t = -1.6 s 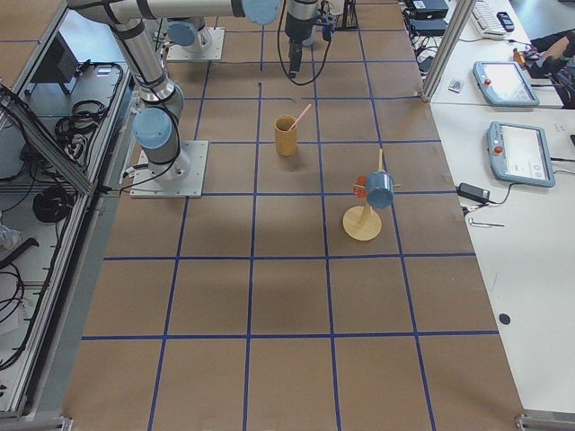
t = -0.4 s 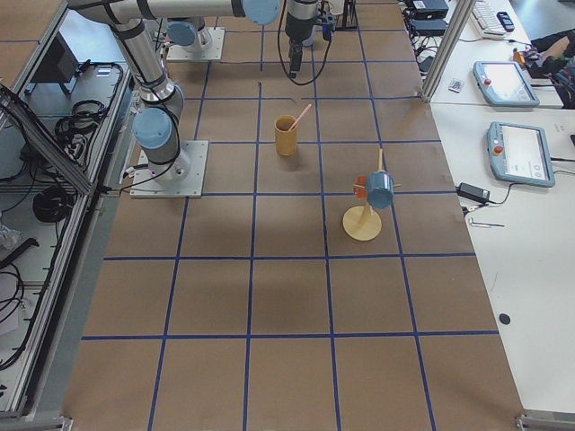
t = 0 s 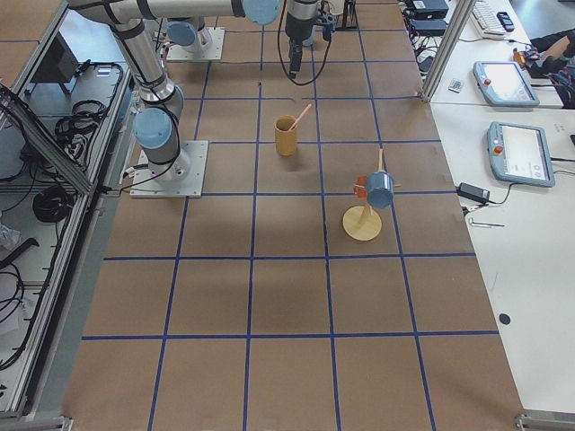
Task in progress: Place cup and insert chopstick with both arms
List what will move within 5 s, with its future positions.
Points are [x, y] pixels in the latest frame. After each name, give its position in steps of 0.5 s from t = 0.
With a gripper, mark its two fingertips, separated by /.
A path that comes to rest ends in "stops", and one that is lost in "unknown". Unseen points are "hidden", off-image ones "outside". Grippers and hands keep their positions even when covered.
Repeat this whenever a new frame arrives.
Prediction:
light blue cup: [306, 35] [306, 35] [306, 35] hidden hidden hidden hidden hidden hidden [315, 46] [324, 64]
left gripper: [293, 78]/[293, 74] [295, 79]/[295, 74] [298, 82]/[298, 78] [306, 95]/[305, 90] [313, 108]/[312, 102] [311, 114]/[311, 107] [308, 118]/[308, 111] [307, 119]/[307, 113] [307, 117]/[307, 113] [308, 113]/[308, 111] [313, 103]/[313, 100]
right gripper: outside outside outside outside outside outside [307, 22]/[305, 18] [309, 24]/[307, 21] [311, 29]/[310, 25] [315, 37]/[315, 33] [324, 56]/[324, 51]

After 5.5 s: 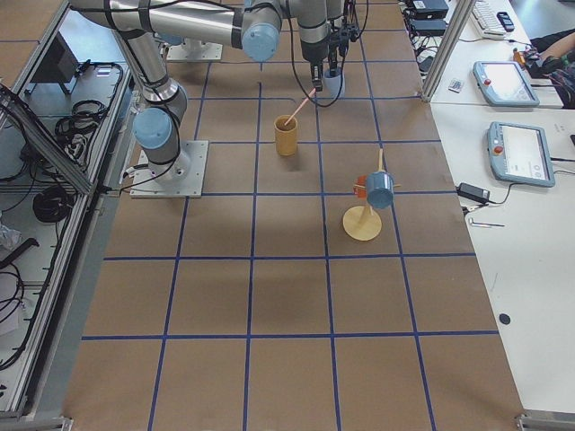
pink chopstick: [301, 107] [311, 93] [317, 84] [322, 77] [328, 67] [335, 57] [341, 46] [345, 46] [346, 55] [350, 68] [353, 76]
left gripper: [318, 92]/[318, 89] [331, 74]/[331, 71] [337, 65]/[337, 62] [342, 57]/[342, 54] [346, 47]/[346, 45] [349, 36]/[349, 34] [352, 25]/[351, 23] [354, 25]/[353, 23] [355, 33]/[354, 30] [355, 36]/[353, 32] [348, 41]/[346, 37]
right gripper: [333, 75]/[333, 71] [336, 75]/[336, 71] [339, 65]/[339, 60] [341, 52]/[341, 48] [342, 46]/[342, 41] outside outside outside outside outside outside

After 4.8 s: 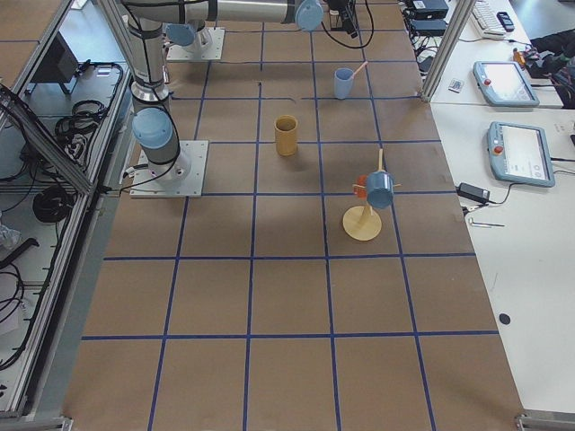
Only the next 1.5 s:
left gripper: [355, 38]/[353, 33] [335, 48]/[335, 44] [321, 63]/[321, 58] [307, 77]/[307, 72]

